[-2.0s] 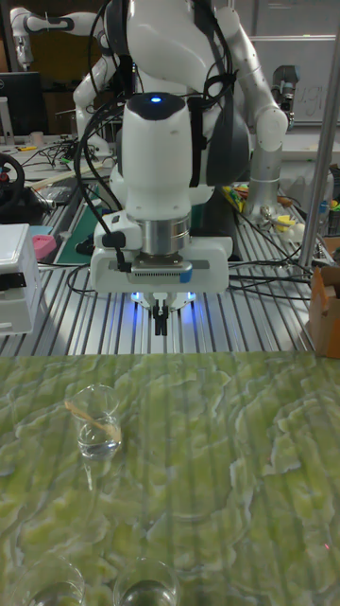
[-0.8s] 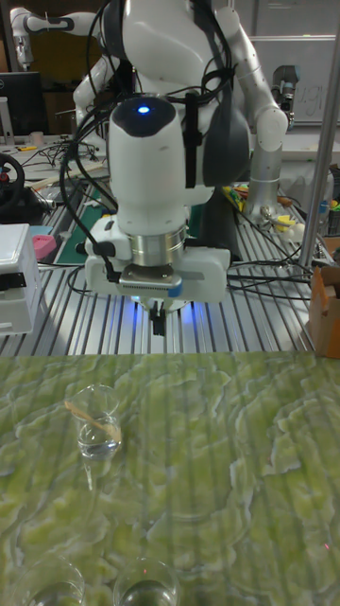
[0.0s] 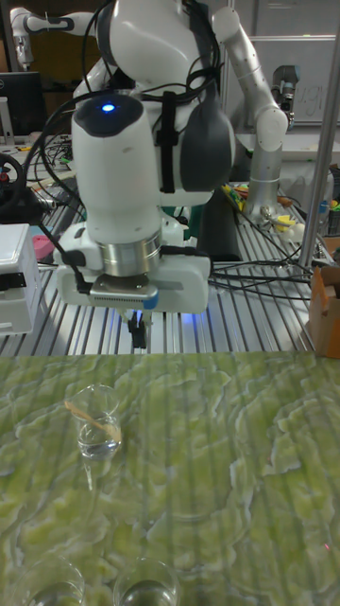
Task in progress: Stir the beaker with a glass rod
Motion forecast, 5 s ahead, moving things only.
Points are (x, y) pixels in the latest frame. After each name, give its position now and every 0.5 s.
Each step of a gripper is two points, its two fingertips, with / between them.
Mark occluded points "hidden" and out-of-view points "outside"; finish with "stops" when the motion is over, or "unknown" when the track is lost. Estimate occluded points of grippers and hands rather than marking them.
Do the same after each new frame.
robot gripper: (137, 347)/(143, 348) (133, 348)/(139, 349) (125, 354)/(132, 355) (114, 363)/(120, 365) (103, 374)/(109, 376) (88, 392)/(95, 395) (87, 393)/(93, 395) (85, 393)/(92, 395) (80, 394)/(87, 396) (71, 396)/(78, 397) (68, 395)/(75, 397)

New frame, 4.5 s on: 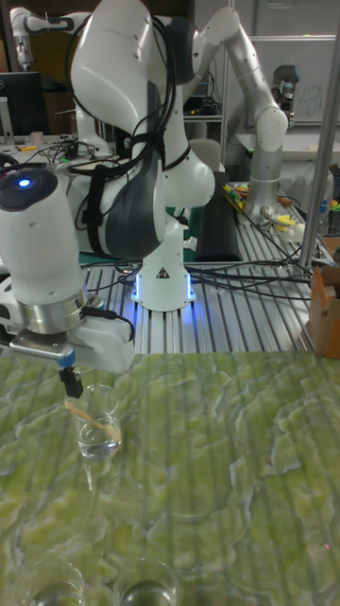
robot gripper: (71, 396)/(78, 397) (68, 395)/(75, 397) (65, 395)/(72, 396) (63, 395)/(70, 396) (61, 397)/(68, 397) (50, 396)/(79, 398) (39, 395)/(89, 399) (38, 398)/(92, 400) (41, 402)/(94, 403) (43, 406)/(96, 406) (48, 408)/(94, 407)

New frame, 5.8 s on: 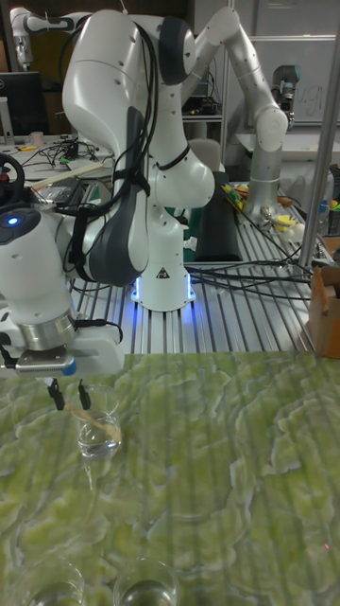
small wooden spoon: (95, 422) (94, 421) (94, 417) (97, 410) (99, 402) (101, 397) (102, 401) (100, 405) (84, 419) (85, 403) (86, 403)
robot gripper: (61, 409)/(87, 408) (66, 409)/(81, 408) (72, 404)/(81, 404) (81, 393)/(89, 394) (89, 382)/(97, 383) (94, 376)/(102, 377) (94, 379)/(102, 380) (91, 383)/(99, 385) (75, 395)/(83, 396) (76, 380)/(84, 382) (76, 380)/(84, 382)

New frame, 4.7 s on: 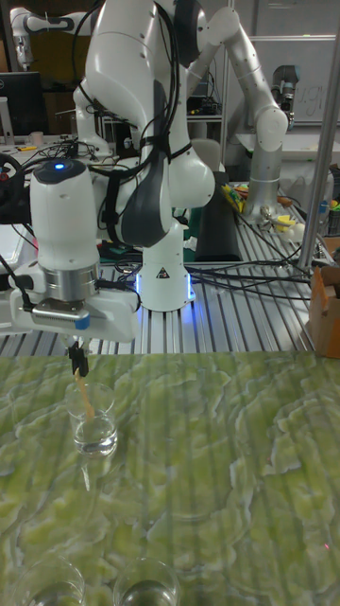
small wooden spoon: (86, 397) (86, 407) (87, 418) (90, 421) (95, 413) (100, 405) (96, 406) (86, 412) (76, 419) (82, 411) (88, 403)
robot gripper: (76, 374)/(84, 376) (77, 384)/(85, 386) (78, 394)/(85, 396) (81, 397)/(88, 399) (87, 390)/(94, 391) (93, 382)/(100, 383) (88, 383)/(96, 384) (77, 389)/(85, 391) (66, 396)/(74, 398) (73, 388)/(81, 390) (80, 381)/(88, 382)

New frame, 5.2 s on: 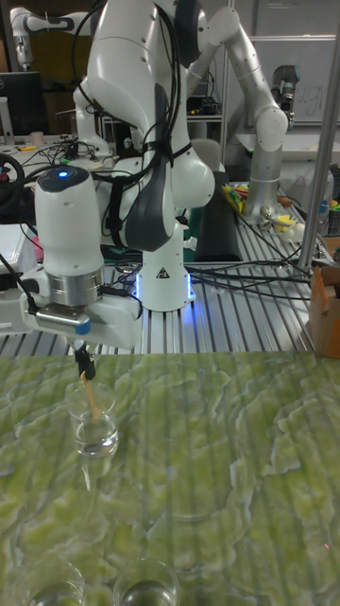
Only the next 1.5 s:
small wooden spoon: (91, 400) (95, 418) (97, 428) (97, 428)
robot gripper: (83, 378)/(90, 379) (74, 375)/(100, 381) (67, 373)/(107, 382) (64, 371)/(111, 381)

